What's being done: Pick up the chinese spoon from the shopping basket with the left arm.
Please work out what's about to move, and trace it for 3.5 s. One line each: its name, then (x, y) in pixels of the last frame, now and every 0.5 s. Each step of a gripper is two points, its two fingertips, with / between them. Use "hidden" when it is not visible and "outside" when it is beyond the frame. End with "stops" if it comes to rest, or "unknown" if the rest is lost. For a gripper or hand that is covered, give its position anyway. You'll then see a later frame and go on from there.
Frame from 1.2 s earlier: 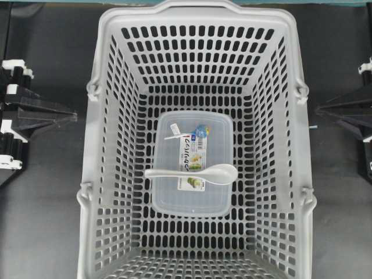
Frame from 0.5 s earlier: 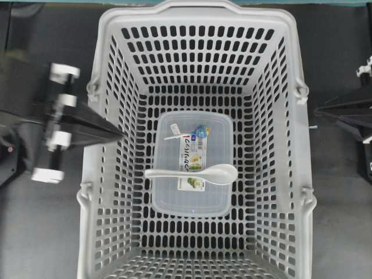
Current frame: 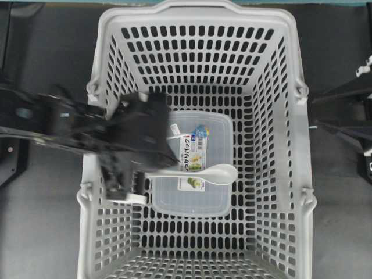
white chinese spoon: (195, 174) (194, 176) (194, 178) (194, 174) (195, 161) (196, 159) stops
robot's left gripper: (173, 158)/(172, 162) (196, 151)/(190, 195) (195, 161)/(190, 196) (199, 171)/(197, 180) (200, 156)/(199, 167) (198, 153)/(197, 165) (199, 154)/(198, 165) (201, 154)/(200, 166)
robot's right gripper: (321, 127)/(319, 95) (322, 135)/(318, 89) stops

